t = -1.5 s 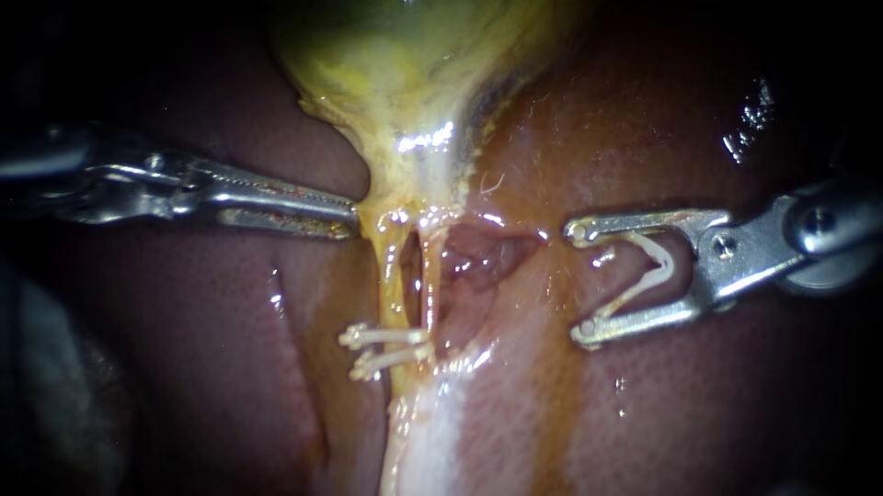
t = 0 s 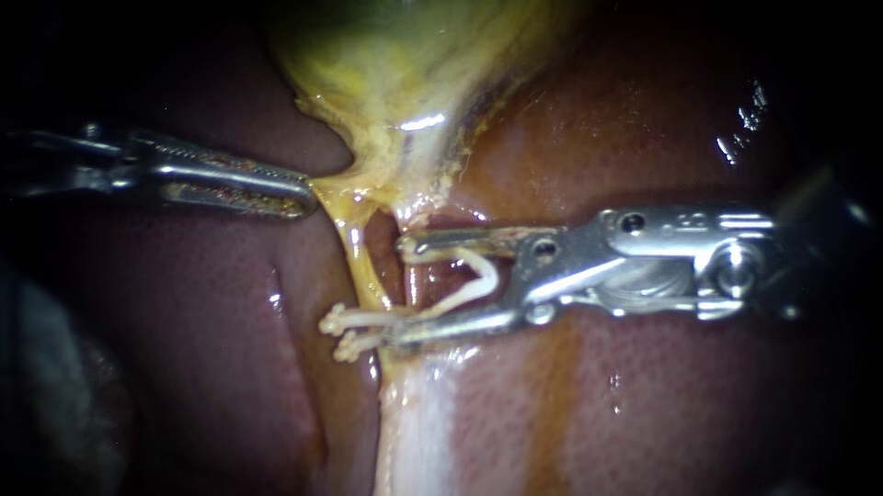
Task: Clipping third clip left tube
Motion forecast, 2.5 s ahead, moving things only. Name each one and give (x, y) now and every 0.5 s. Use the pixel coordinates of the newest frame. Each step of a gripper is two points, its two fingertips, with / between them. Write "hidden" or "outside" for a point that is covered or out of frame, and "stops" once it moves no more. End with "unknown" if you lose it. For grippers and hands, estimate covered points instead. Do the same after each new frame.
white surgical clip: (450, 287) (434, 285) (374, 282) (345, 266) (336, 234) (334, 220)
yellowish duct tube: (367, 281) (367, 281) (365, 281) (360, 271) (357, 252) (360, 248)
closed white surgical clip: (363, 321) (363, 321) (372, 322) (368, 310) (357, 285) (355, 277)
closed white surgical clip: (375, 342) (375, 343) (377, 343) (373, 330) (367, 306) (364, 299)
right gripper: (402, 245)/(385, 338) (390, 248)/(372, 330) (327, 251)/(310, 324) (292, 239)/(277, 306) (281, 211)/(264, 263) (280, 204)/(263, 240)

